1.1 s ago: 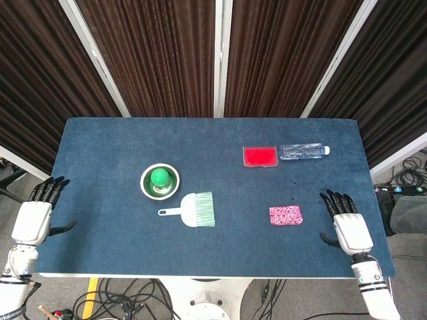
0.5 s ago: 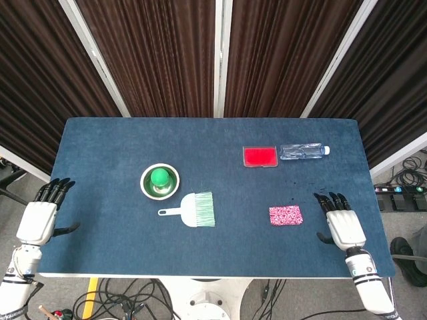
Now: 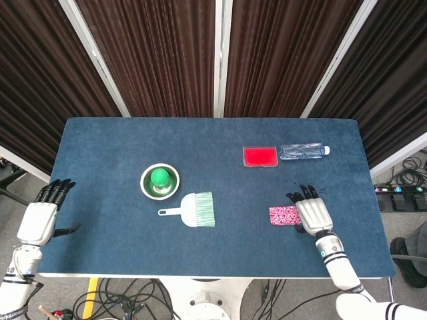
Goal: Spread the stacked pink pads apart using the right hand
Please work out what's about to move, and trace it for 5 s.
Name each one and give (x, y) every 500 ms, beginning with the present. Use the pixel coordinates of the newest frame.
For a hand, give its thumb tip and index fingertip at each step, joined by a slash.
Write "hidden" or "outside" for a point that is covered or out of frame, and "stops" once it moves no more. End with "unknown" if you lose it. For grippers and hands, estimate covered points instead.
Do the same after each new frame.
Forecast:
pink patterned pad: (286, 215) (286, 215) (286, 215) (286, 215) (286, 213) (288, 201) (287, 193) (283, 192) stops
right robot hand: (296, 225)/(287, 195) (286, 226)/(279, 200) (284, 225)/(278, 201) (284, 225)/(278, 203) (284, 223)/(279, 201) (286, 211)/(280, 189) (284, 204)/(278, 182) (281, 203)/(274, 179) (281, 208)/(273, 180) (285, 222)/(276, 195) (286, 225)/(277, 201)

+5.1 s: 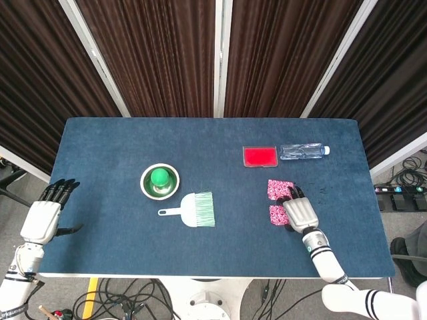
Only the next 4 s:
pink patterned pad: (286, 215) (286, 216) (286, 216) (286, 214) (294, 213) (308, 235) (303, 240) stops
right robot hand: (286, 225)/(278, 202) (283, 226)/(277, 204) (283, 226)/(277, 204) (283, 224)/(277, 202) (291, 224)/(286, 201) (306, 248)/(299, 224) (301, 251)/(294, 228) (318, 238)/(317, 206) (335, 226)/(340, 185)

